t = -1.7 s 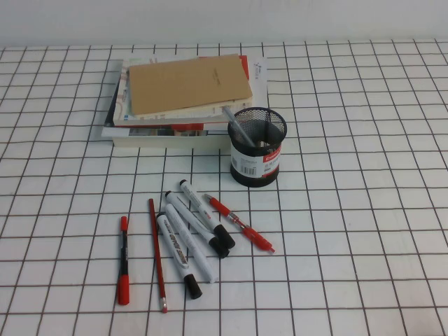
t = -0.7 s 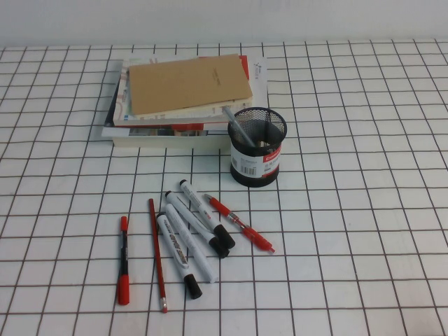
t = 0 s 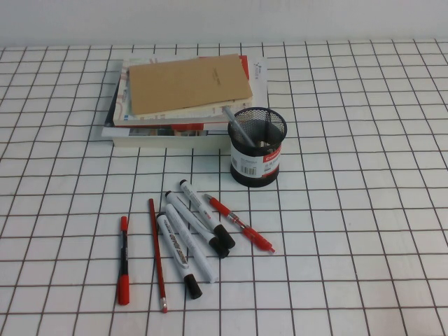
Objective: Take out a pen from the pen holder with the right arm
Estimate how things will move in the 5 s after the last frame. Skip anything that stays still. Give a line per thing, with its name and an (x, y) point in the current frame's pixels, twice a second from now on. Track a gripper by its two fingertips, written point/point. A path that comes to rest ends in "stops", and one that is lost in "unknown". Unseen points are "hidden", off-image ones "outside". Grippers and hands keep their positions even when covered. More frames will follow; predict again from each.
black robot gripper: outside outside outside (404, 193)/(398, 171) (303, 181)/(298, 152) (232, 169)/(229, 137) (220, 158)/(221, 124) (209, 152)/(211, 121) (207, 150)/(211, 119) (208, 149)/(215, 125) (208, 150)/(218, 133)

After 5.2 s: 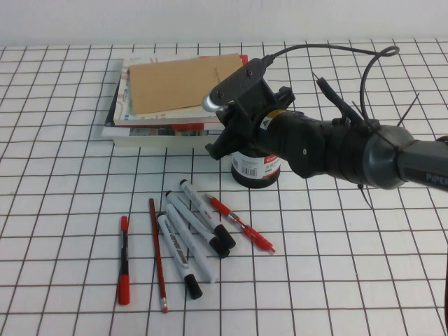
silver-grey pen: hidden (257, 83) (261, 170) (264, 238) (264, 231) (263, 229) (268, 227) stops
black robot gripper: (208, 149)/(218, 133) (215, 80)/(211, 69) (218, 146)/(212, 134) (219, 201)/(212, 189) (216, 207)/(210, 198) (215, 207)/(212, 197) (211, 203)/(219, 182) (263, 219)/(257, 186) (332, 256)/(310, 209) (402, 333)/(372, 275) outside

